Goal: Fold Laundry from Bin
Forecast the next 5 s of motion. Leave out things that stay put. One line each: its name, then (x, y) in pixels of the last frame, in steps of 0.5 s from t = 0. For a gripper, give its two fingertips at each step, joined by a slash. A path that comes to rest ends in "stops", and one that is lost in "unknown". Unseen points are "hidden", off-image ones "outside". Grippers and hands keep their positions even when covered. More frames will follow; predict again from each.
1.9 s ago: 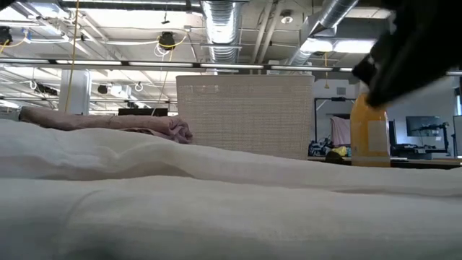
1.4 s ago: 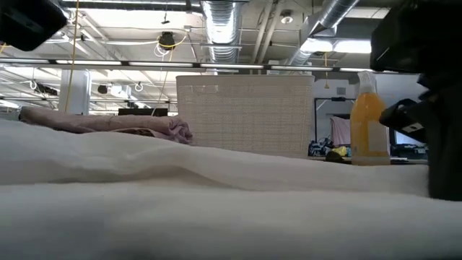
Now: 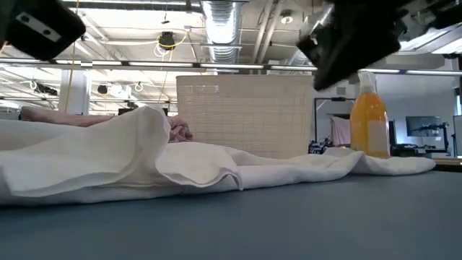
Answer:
white cloth: (162, 163) (162, 163) (162, 163) (162, 163) (162, 162) (162, 161) (162, 161) (162, 161) (163, 156) (163, 147) (163, 147)
robot's left gripper: outside (4, 81)/outside (75, 84)/outside (89, 83)/(20, 72) (73, 125)/outside (66, 164)/outside (50, 188)/outside (18, 196)/(3, 200) (43, 140)/(43, 140) outside outside
robot's right gripper: (321, 90)/(316, 91) (249, 104)/(238, 97) (210, 173)/(204, 147) (215, 184)/(214, 178) (227, 147)/(226, 146) (215, 140)/(215, 139) (213, 141)/(213, 140) (214, 141)/(214, 140) (221, 122)/(221, 122) (261, 47)/(260, 48) (268, 74)/(268, 75)

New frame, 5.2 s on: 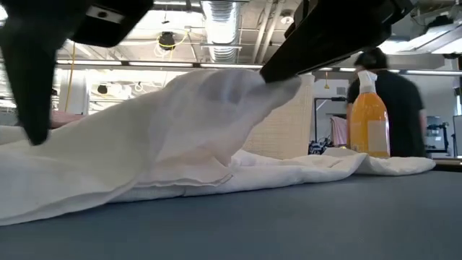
white cloth: (163, 147) (163, 148) (163, 149) (151, 124) (157, 115) (147, 127) (150, 152) (150, 164) (152, 169) (157, 175) (157, 175)
robot's left gripper: (50, 138)/outside (58, 198)/outside (39, 191)/(38, 192) outside outside outside (48, 49)/(48, 49) (56, 97)/(56, 97) (53, 79)/(46, 78) outside outside
robot's right gripper: (267, 74)/(266, 75) (263, 78)/(262, 79) (260, 80)/(259, 81) (267, 85)/(266, 86) (323, 103)/(321, 104) (254, 98)/(254, 99) (212, 100)/(213, 101) (213, 108)/(218, 112) (215, 109)/(224, 118) (219, 101)/(225, 111) (225, 86)/(231, 99)

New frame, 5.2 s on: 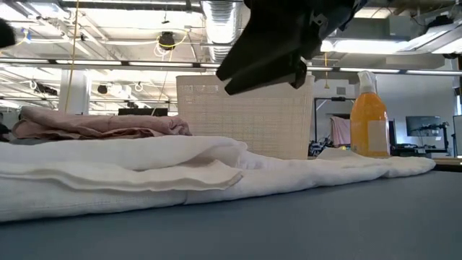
white cloth: (157, 175) (154, 176) (150, 177) (146, 178) (144, 178) (144, 178) (144, 181) (143, 183) stops
robot's left gripper: outside outside outside outside outside (9, 107)/outside outside outside outside outside outside
robot's right gripper: (221, 75)/(229, 91) (207, 66)/(218, 84) (230, 72)/(237, 94) (253, 148)/(258, 150) (260, 151)/(264, 150) (308, 163)/(310, 158) (358, 147)/(368, 150) (354, 162)/(370, 166) (362, 171)/(366, 172) (365, 162)/(366, 162) (369, 162)/(373, 161)

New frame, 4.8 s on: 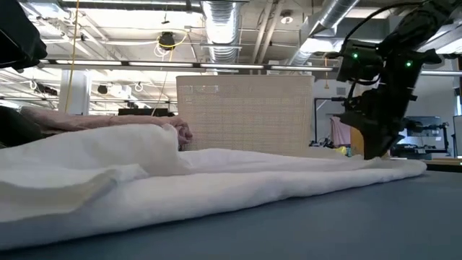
white cloth: (142, 184) (140, 185) (144, 187) (144, 188) (148, 188) stops
robot's right gripper: (367, 162)/(370, 162) (367, 153)/(375, 152) (312, 150)/(322, 150) (300, 151)/(309, 151) (326, 158)/(327, 158) (317, 145)/(324, 146) (311, 143)/(328, 147) (309, 137)/(325, 142) (296, 156)/(311, 161) (316, 156)/(317, 157) (318, 147)/(326, 149)

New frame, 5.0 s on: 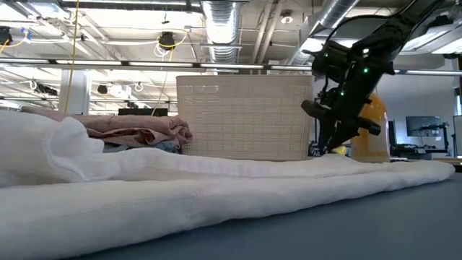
white cloth: (150, 188) (150, 188) (150, 187) (149, 186) (150, 186) (152, 185) (166, 181) (200, 170) (205, 173) (212, 180) (225, 172)
robot's left gripper: outside outside outside outside outside outside outside outside (62, 126)/(48, 121) (79, 190)/(68, 191) (192, 208)/(190, 209)
robot's right gripper: (318, 147)/(326, 149) (313, 148)/(322, 152) (324, 165)/(325, 165) (340, 136)/(350, 139) (352, 164)/(367, 163) (366, 188)/(378, 184) (364, 156)/(365, 156) (370, 108)/(370, 108) (381, 122)/(382, 122) (381, 127)/(381, 127) (368, 80)/(369, 80)

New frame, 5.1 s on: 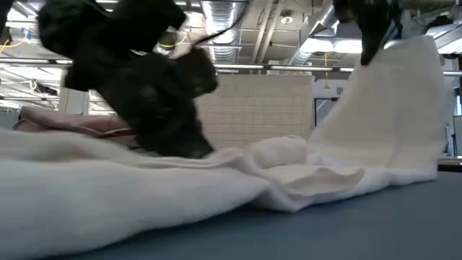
white cloth: (227, 170) (228, 153) (217, 151) (193, 151) (162, 150) (157, 155) (160, 161) (162, 166) stops
robot's left gripper: (213, 200)/(213, 200) (246, 148)/(246, 146) outside outside outside outside outside (20, 7)/outside (143, 39)/(118, 28) (163, 51)/(147, 42) (147, 54)/(132, 43)
robot's right gripper: (365, 68)/(366, 68) (337, 24)/(338, 24) outside outside outside (101, 1)/(127, 47) (258, 69)/(260, 74) (318, 63)/(316, 80) (350, 121)/(336, 107) (338, 140)/(326, 119) (315, 129)/(311, 119)

